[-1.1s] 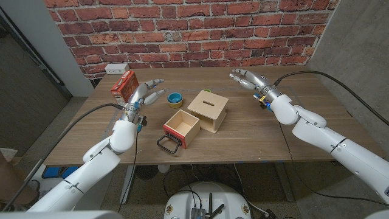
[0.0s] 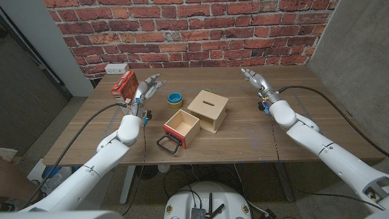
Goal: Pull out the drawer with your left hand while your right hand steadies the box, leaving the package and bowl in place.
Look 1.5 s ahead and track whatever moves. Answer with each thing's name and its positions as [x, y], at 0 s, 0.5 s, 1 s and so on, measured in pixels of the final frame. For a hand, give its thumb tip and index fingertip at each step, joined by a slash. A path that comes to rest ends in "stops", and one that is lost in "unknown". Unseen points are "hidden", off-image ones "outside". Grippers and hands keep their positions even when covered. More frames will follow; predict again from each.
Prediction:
left robot hand: [165, 82]/[159, 74] [166, 80]/[159, 75] [163, 81]/[157, 78] [160, 83]/[155, 82]
right robot hand: [242, 69]/[244, 71] [247, 69]/[246, 72] [251, 69]/[248, 73] [254, 71]/[250, 74]

